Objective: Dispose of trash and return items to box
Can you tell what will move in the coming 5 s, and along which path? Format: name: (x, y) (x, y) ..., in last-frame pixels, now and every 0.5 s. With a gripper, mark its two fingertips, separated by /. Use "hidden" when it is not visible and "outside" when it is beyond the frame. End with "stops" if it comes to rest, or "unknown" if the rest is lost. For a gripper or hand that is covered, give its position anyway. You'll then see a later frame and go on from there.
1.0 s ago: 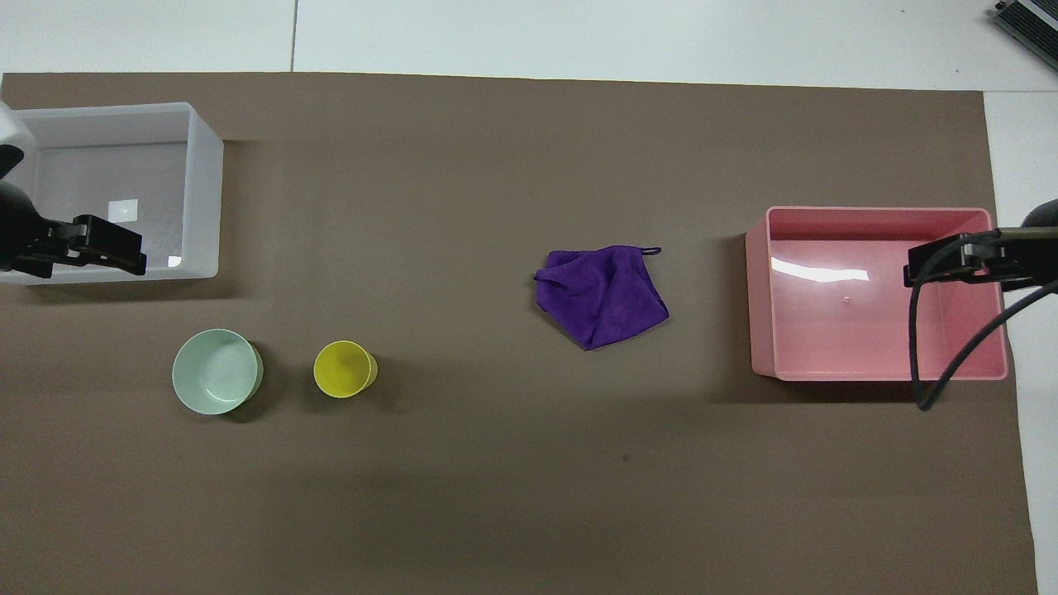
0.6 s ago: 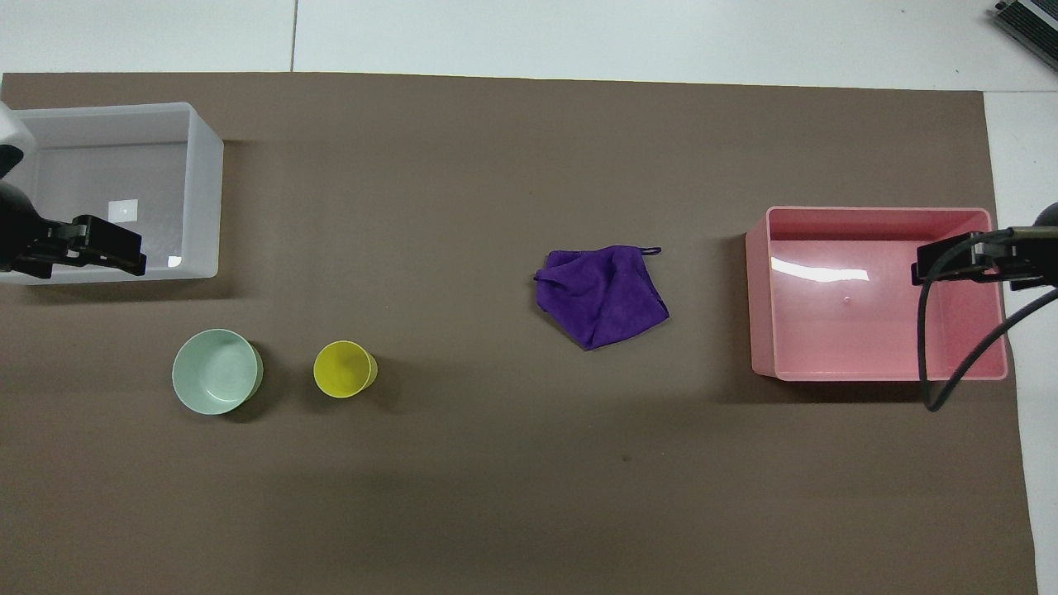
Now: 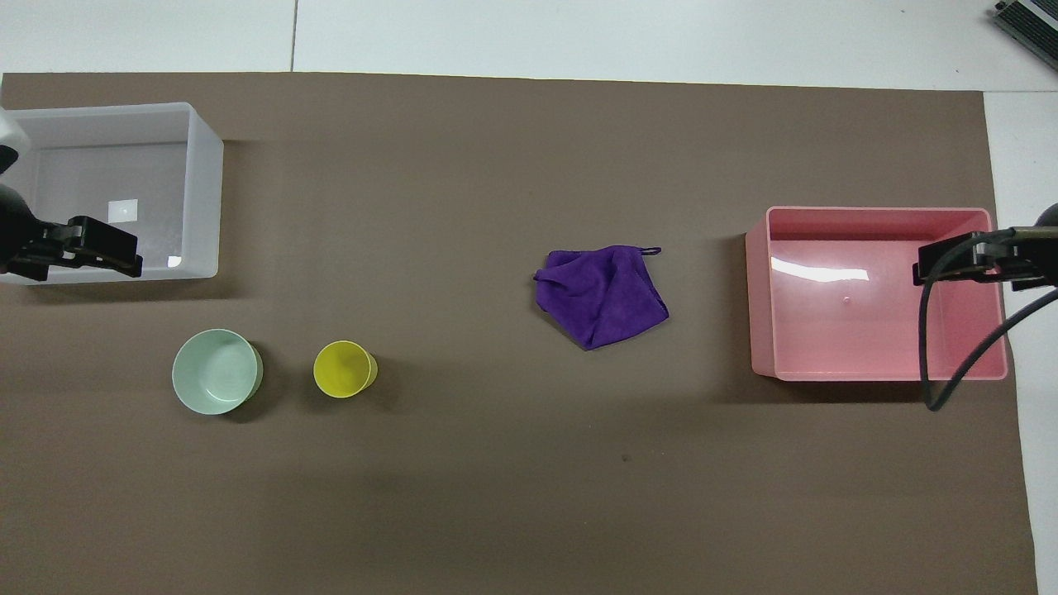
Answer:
mint green bowl: (217, 372) (217, 372) (217, 372) (219, 377) (226, 394) (153, 342) (80, 247) (108, 215) (130, 218) stops
purple cloth: (602, 294) (602, 294) (602, 294) (602, 294) (602, 294) (602, 294) (602, 294) (607, 293) (657, 288) (753, 278) (883, 287)
robot's left gripper: (132, 266)/(43, 270) (117, 300)/(33, 309) (147, 352)/(78, 356) (215, 397)/(161, 398) (195, 393)/(191, 393) (120, 350)/(117, 350) (35, 254)/(32, 254) (83, 226)/(81, 227) (104, 211)/(75, 216) (134, 219)/(62, 232) (291, 319)/(225, 324)
robot's right gripper: (1014, 279)/(920, 274) (1023, 278)/(929, 272) (1021, 274)/(927, 268) (1009, 278)/(916, 273) (813, 236)/(739, 235) (663, 247)/(603, 250) (628, 272)/(585, 275) (614, 282)/(611, 282) (638, 275)/(635, 275) (762, 251)/(758, 250) (915, 263)/(911, 263)

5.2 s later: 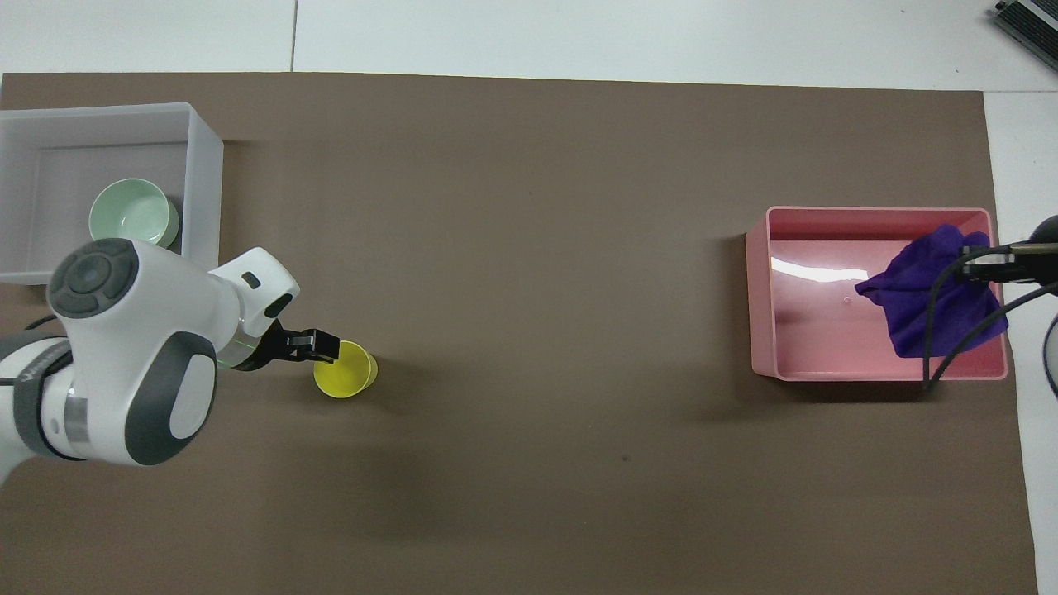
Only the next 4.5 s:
yellow cup: (344, 369) (343, 368) (317, 349) (158, 278) (72, 239) (109, 215) (123, 207) stops
purple cloth: (934, 293) (903, 294) (864, 291) stops
robot's left gripper: (325, 351)/(263, 353) (338, 372)/(304, 372) (304, 353)/(302, 353) (133, 288)/(130, 289) (44, 246)/(41, 247) (91, 221)/(89, 221) (112, 207)/(85, 213) (88, 200)/(15, 209) (108, 232)/(20, 242) (126, 282)/(34, 288)
robot's right gripper: (963, 272)/(959, 271) (928, 277)/(925, 276) (892, 280)/(885, 279) (911, 267)/(856, 263) (870, 257)/(802, 244) (954, 265)/(872, 247) (1054, 292)/(958, 270) outside/(989, 284) outside/(982, 284) outside/(975, 286)

